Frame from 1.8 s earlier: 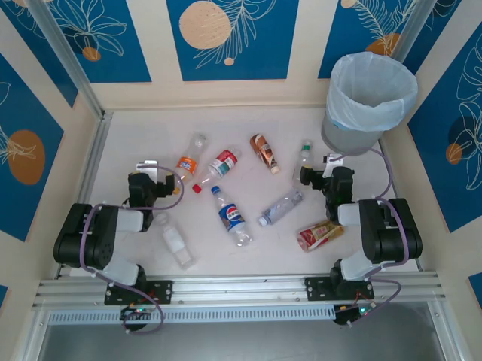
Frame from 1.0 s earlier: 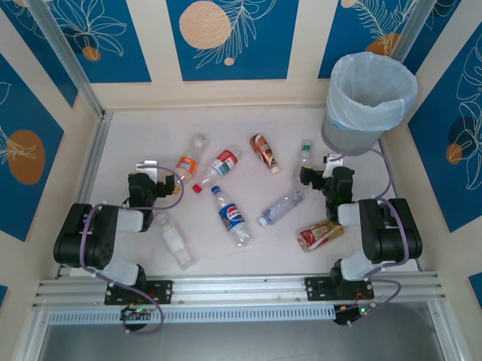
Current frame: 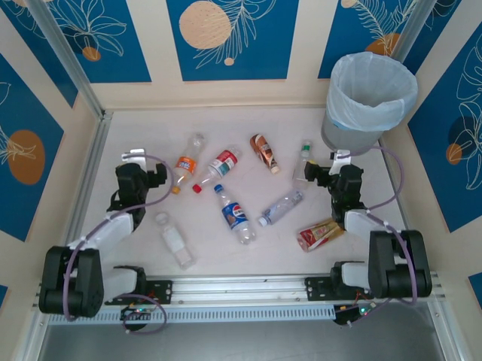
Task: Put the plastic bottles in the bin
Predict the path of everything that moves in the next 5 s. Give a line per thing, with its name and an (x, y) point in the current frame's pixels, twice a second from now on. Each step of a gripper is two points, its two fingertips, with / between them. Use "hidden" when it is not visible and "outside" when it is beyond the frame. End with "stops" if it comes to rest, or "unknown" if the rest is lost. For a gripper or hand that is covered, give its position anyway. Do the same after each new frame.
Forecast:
clear bottle with white label: (175, 241) (175, 241) (175, 241) (175, 241) (176, 239) (179, 225) (210, 189) (240, 155) (251, 149) (254, 151) (255, 151)
clear bottle with orange label: (188, 162) (185, 161) (181, 160) stops
robot's left gripper: (131, 166)/(159, 163) (131, 189)/(154, 173) (147, 231)/(172, 214) (159, 238)/(179, 226) (164, 227)/(175, 222) (167, 213)/(179, 209) (199, 175)/(209, 172) (238, 136)/(245, 135) (250, 134)/(258, 134) stops
robot's right gripper: (312, 161)/(338, 162) (322, 156)/(348, 163) (320, 159)/(344, 169) (315, 160)/(338, 168) (311, 159)/(335, 167) (312, 158)/(335, 166) (310, 151)/(330, 161) (277, 157)/(292, 161) (243, 167)/(259, 164) (237, 162)/(255, 159) (238, 159)/(253, 157)

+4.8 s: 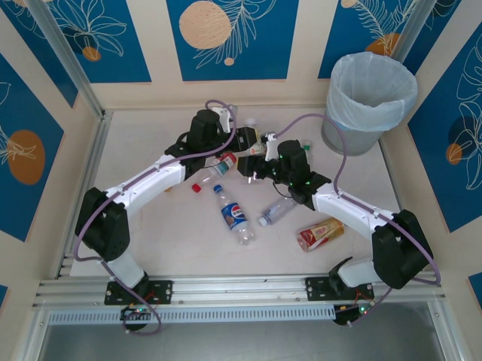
clear bottle with white label: (254, 151) (257, 150) (260, 150) (288, 119) (323, 81) (351, 58) (368, 55) (371, 69) (369, 81) hidden hidden
robot's left gripper: (249, 137)/(257, 136) (242, 138)/(262, 136) (231, 130)/(251, 130) (206, 147)/(230, 145) (194, 157)/(219, 153) (186, 160)/(212, 156) (184, 163)/(210, 159) (184, 165)/(210, 160) (184, 165)/(210, 160) (183, 166)/(209, 161) (181, 168)/(207, 162)
robot's right gripper: (238, 160)/(252, 157) (241, 159)/(255, 155) (247, 159)/(260, 155) (272, 139)/(287, 136) (301, 90)/(317, 88) (342, 61)/(360, 63) (356, 61)/(374, 65) (355, 78)/(372, 81) (351, 92)/(371, 97) (348, 97)/(370, 103) (349, 91)/(371, 99)

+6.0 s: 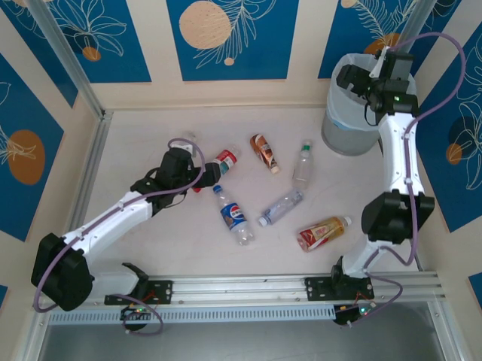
amber bottle with red label: (323, 233) (323, 233) (323, 233) (323, 233) (323, 233) (324, 234) (324, 232) (325, 229) (324, 216) (316, 191) (312, 158)
robot's left gripper: (189, 172)/(215, 169) (195, 171)/(219, 176) (202, 174)/(224, 182) (186, 172)/(212, 181) (188, 176)/(213, 184) (188, 177)/(214, 185) (187, 177)/(213, 186) (186, 177)/(212, 185) (189, 178)/(215, 185) (195, 183)/(220, 181) (217, 167)/(238, 166)
robot's right gripper: (345, 74)/(372, 85) (331, 127)/(355, 141) (336, 175)/(354, 197) (329, 215)/(340, 242) (322, 220)/(332, 244) (323, 225)/(330, 244) (323, 226)/(330, 242) (324, 220)/(330, 236) (324, 205)/(329, 221) (317, 177)/(322, 191) (312, 145)/(319, 156)

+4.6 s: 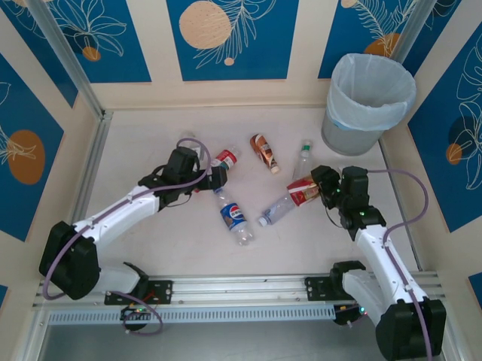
amber bottle with red label: (314, 186) (312, 151) (329, 120) (346, 104) (363, 87) (380, 71) (377, 75) (375, 79) (375, 84) (375, 89) (372, 93)
robot's left gripper: (198, 177)/(222, 175) (218, 166)/(239, 166) (225, 166)/(243, 168) (223, 167)/(241, 170) (221, 168)/(239, 171) (220, 171)/(239, 172) (220, 172)/(239, 174) (221, 174)/(240, 175) stops
robot's right gripper: (315, 172)/(320, 185) (313, 137)/(321, 148) (330, 105)/(338, 115) (358, 80)/(362, 93) (378, 72)/(377, 87) (388, 59)/(388, 73) (384, 58)/(392, 71) (381, 64)/(393, 75) (381, 66)/(395, 75) (383, 81)/(400, 88) (382, 84)/(402, 91)

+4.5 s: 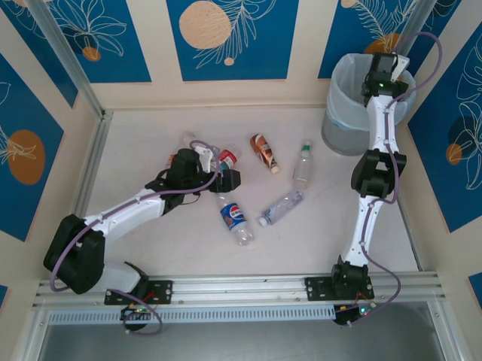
amber bottle with red label: (375, 89) (372, 93) (369, 98) (367, 102) stops
robot's left gripper: (221, 176)/(241, 177) (222, 176)/(241, 177) (217, 176)/(238, 177) (203, 176)/(226, 175) (179, 176)/(205, 173) (155, 179)/(181, 175) (151, 176)/(177, 172) (157, 170)/(182, 169) (165, 165)/(188, 167) (165, 172)/(187, 175) (168, 170)/(183, 173)
robot's right gripper: (383, 81)/(400, 88) (382, 84)/(402, 91) (377, 82)/(400, 89) (373, 71)/(399, 83) (367, 78)/(391, 92) (366, 72)/(387, 91) (349, 74)/(370, 89) (318, 113)/(337, 120) (318, 136)/(338, 144) (322, 138)/(343, 148) (322, 138)/(343, 149)

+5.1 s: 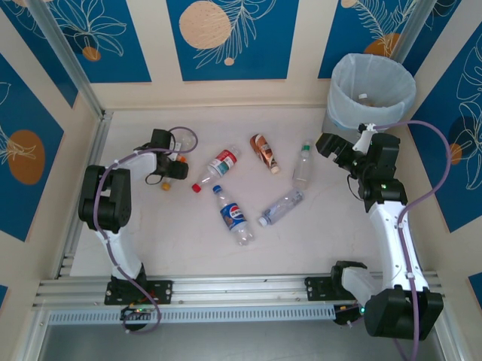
clear bottle with orange label: (178, 159) (181, 156) (211, 158) (240, 166) (253, 174) (260, 173) (263, 173) (266, 173) (273, 170) (283, 168) (300, 157)
robot's left gripper: (168, 170)/(183, 173) (170, 168)/(185, 170) (202, 164)/(216, 168) (227, 176)/(240, 183) (243, 178)/(255, 188) (251, 178)/(264, 188) (252, 178)/(264, 188) (251, 174)/(271, 192) (245, 174)/(264, 193) (222, 165)/(248, 178) (200, 164)/(229, 170)
robot's right gripper: (321, 138)/(342, 149) (312, 148)/(329, 160) (301, 148)/(315, 160) (281, 145)/(293, 157) (272, 143)/(285, 152) (268, 143)/(279, 151) (270, 143)/(280, 150) (273, 142)/(283, 149) (281, 141)/(291, 148) (292, 140)/(303, 146) (313, 132)/(325, 139)

